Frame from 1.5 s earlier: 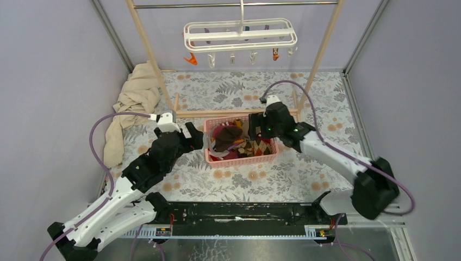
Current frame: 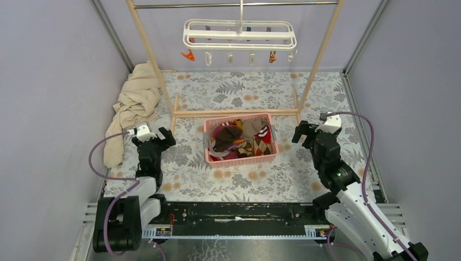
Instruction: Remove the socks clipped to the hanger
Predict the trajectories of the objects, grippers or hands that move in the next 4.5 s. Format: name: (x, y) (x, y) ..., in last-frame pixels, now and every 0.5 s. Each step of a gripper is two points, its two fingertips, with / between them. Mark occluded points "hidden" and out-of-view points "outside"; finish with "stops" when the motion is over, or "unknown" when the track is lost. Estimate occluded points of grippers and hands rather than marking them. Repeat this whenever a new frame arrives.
robot's left gripper: (152, 136)/(170, 130) (156, 129)/(174, 125) (161, 123)/(179, 122) stops
robot's right gripper: (298, 127)/(319, 131) (306, 133)/(327, 139) (313, 136)/(333, 145) (311, 133)/(331, 140) (304, 126)/(324, 130) stops

